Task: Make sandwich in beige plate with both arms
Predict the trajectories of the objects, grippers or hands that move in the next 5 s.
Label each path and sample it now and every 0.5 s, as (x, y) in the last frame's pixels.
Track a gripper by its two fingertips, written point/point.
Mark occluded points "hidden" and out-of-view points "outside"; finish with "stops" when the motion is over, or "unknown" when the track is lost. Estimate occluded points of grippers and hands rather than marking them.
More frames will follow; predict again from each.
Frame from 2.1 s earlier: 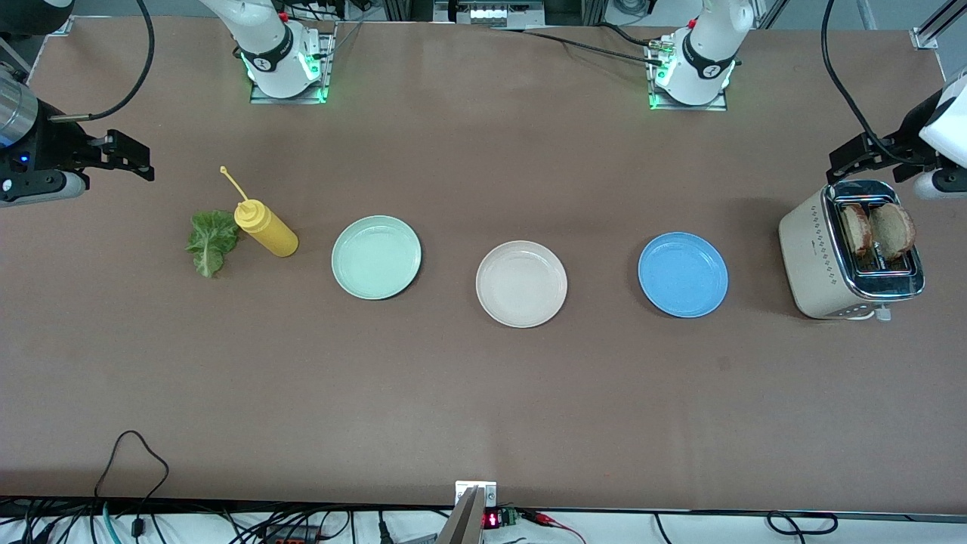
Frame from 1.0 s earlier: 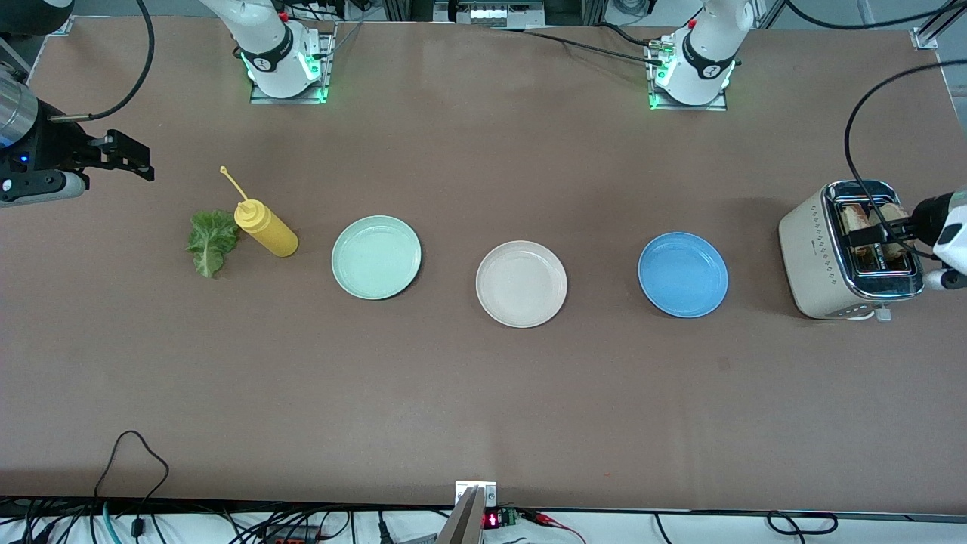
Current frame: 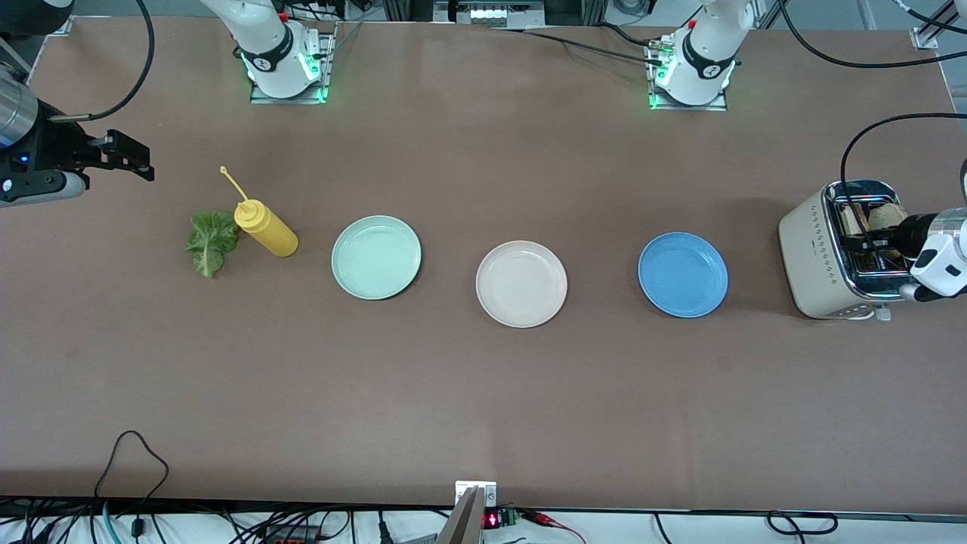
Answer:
bread slice: (855, 233) (863, 227) (893, 211) (799, 225) (637, 254) (567, 268) (549, 269) (532, 270) (515, 271) (519, 276) (522, 279)
robot's left gripper: (841, 241)/(864, 236) (859, 232)/(863, 231) (930, 198)/(935, 197) (807, 208)/(812, 210) (645, 250)/(649, 252) (574, 267)/(577, 268) (536, 268)/(539, 269) (526, 264)/(528, 265) (525, 270)/(527, 271) (526, 282)/(538, 284) (552, 303)/(581, 309)
robot's right gripper: (91, 184)/(150, 176) (91, 184)/(150, 176) (91, 184)/(150, 176) (91, 184)/(150, 176) (92, 184)/(151, 176) (92, 184)/(151, 176) (92, 184)/(151, 176) (92, 185)/(151, 176) (93, 186)/(151, 178) (103, 202)/(160, 194) (111, 204)/(166, 196)

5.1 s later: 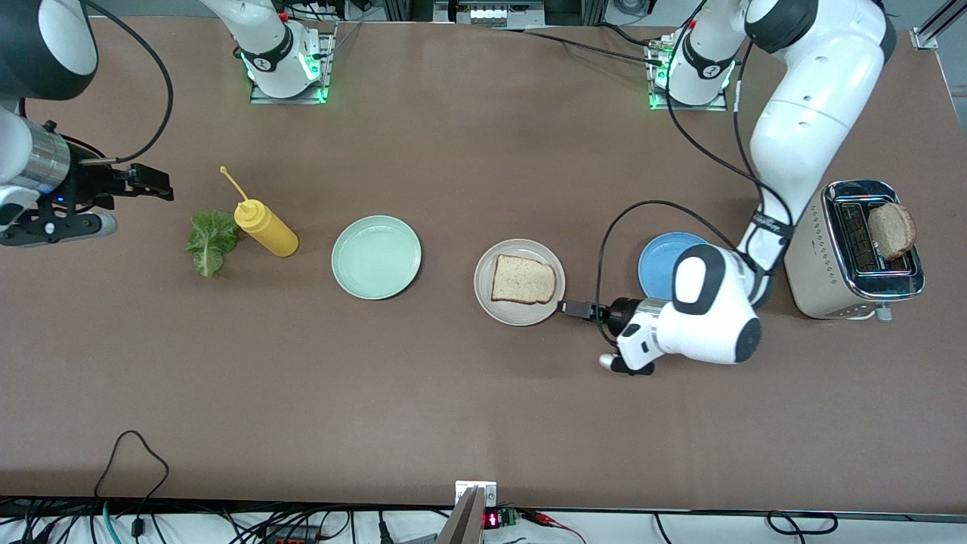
green lettuce leaf: (212, 240) (212, 240) (212, 240) (212, 240) (212, 240) (212, 240) (212, 239) (181, 223) (166, 192) (254, 173) (398, 185)
robot's left gripper: (557, 305)/(585, 311) (610, 315)/(642, 324) (668, 324)/(709, 336) (796, 307)/(854, 313) (849, 220)/(916, 219) (824, 203)/(885, 200) (832, 197)/(893, 193) stops
robot's right gripper: (114, 204)/(168, 196) (149, 217)/(198, 209) (159, 238)/(204, 234) (163, 254)/(205, 251) (174, 264)/(214, 261) (190, 265)/(221, 263) (204, 268)/(206, 268) (177, 257)/(180, 257) (161, 229)/(163, 229) (237, 214)/(239, 214) (372, 218)/(373, 220)

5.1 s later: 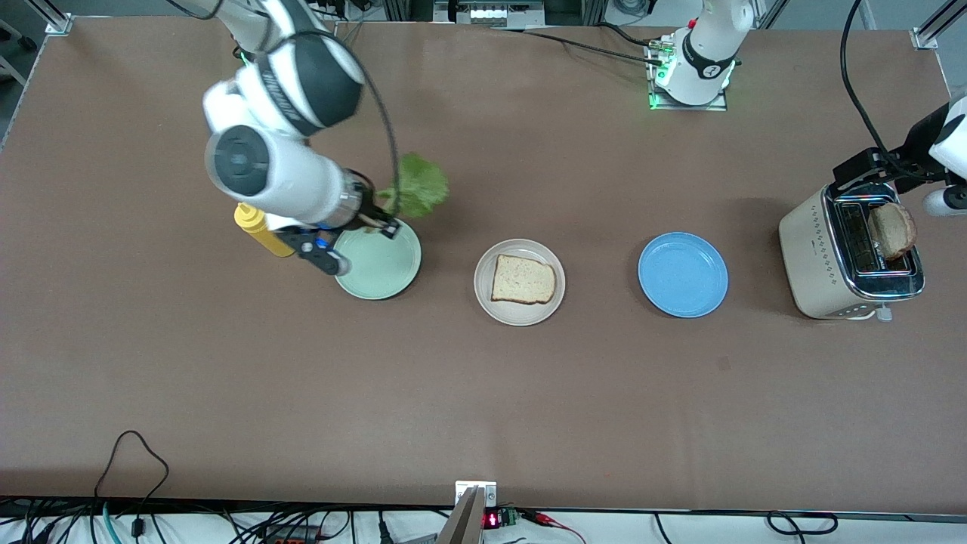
green lettuce leaf: (416, 187) (498, 226) (519, 256) (529, 273) (528, 279) (526, 284) stops
robot's left gripper: (833, 193)/(893, 189) (832, 193)/(892, 189) (828, 192)/(889, 189) (828, 192)/(888, 189) (828, 193)/(888, 189) (827, 195)/(888, 191) (826, 196)/(886, 193) (829, 199)/(889, 195) (851, 203)/(910, 196) (868, 225)/(920, 213) (921, 239)/(962, 226)
robot's right gripper: (384, 221)/(386, 222) (460, 246)/(461, 247) (485, 273)/(486, 274) (499, 287)/(500, 289) (498, 291)/(499, 293) (496, 283)/(503, 304) (491, 276)/(503, 312) (436, 277)/(467, 306) (328, 275)/(374, 288) (227, 230)/(278, 230) (140, 201)/(192, 194)

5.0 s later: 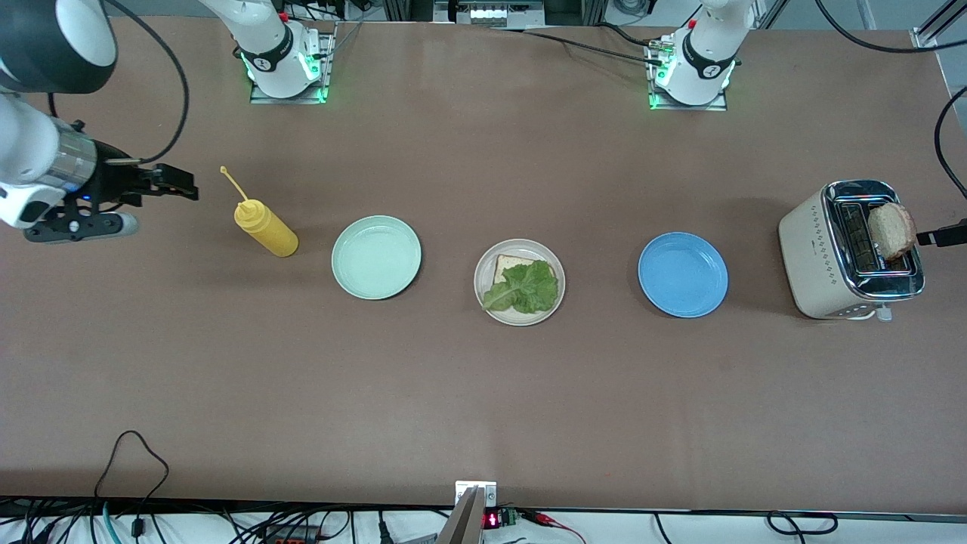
bread slice: (891, 231) (891, 231) (891, 231) (889, 232) (866, 225) (829, 211) (718, 218) (564, 246) (528, 265) (520, 271) (523, 275)
robot's left gripper: (921, 239)/(963, 226) (904, 239)/(942, 227) (890, 239)/(925, 228) (884, 227)/(896, 224) (921, 222)/(927, 220) (932, 187)/(938, 188) (722, 193)/(725, 195) (575, 239)/(577, 241) (542, 255)/(544, 256) (536, 264)/(538, 265) (540, 269)/(542, 270)
robot's right gripper: (142, 201)/(194, 195) (122, 215)/(174, 206) (98, 224)/(156, 215) (94, 225)/(152, 217) stops

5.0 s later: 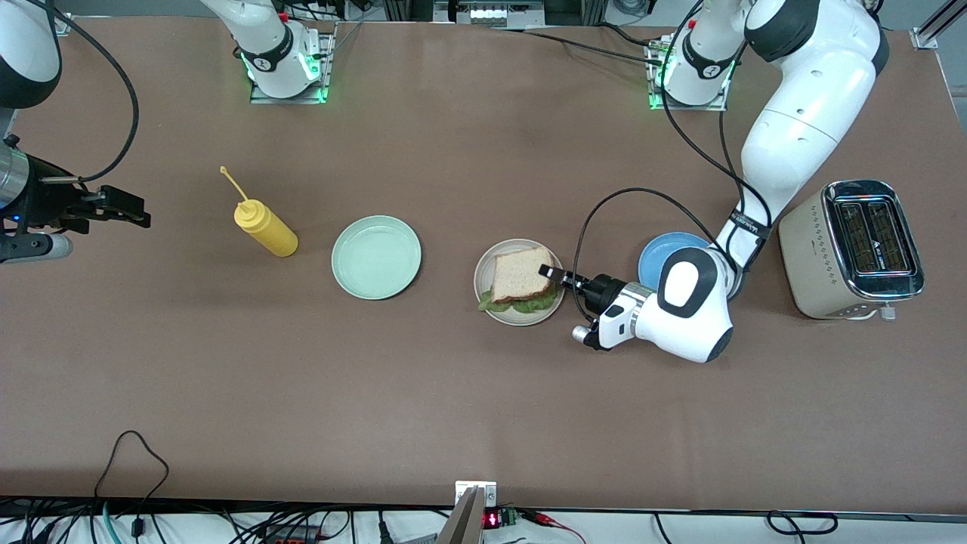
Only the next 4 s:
robot's left gripper: (540, 269)/(542, 270) (551, 276)/(554, 278) (555, 290)/(570, 296) (588, 305)/(611, 318) (643, 298)/(674, 317) (715, 284)/(765, 297) (827, 275)/(892, 279) (840, 219)/(905, 220) (827, 196)/(890, 195)

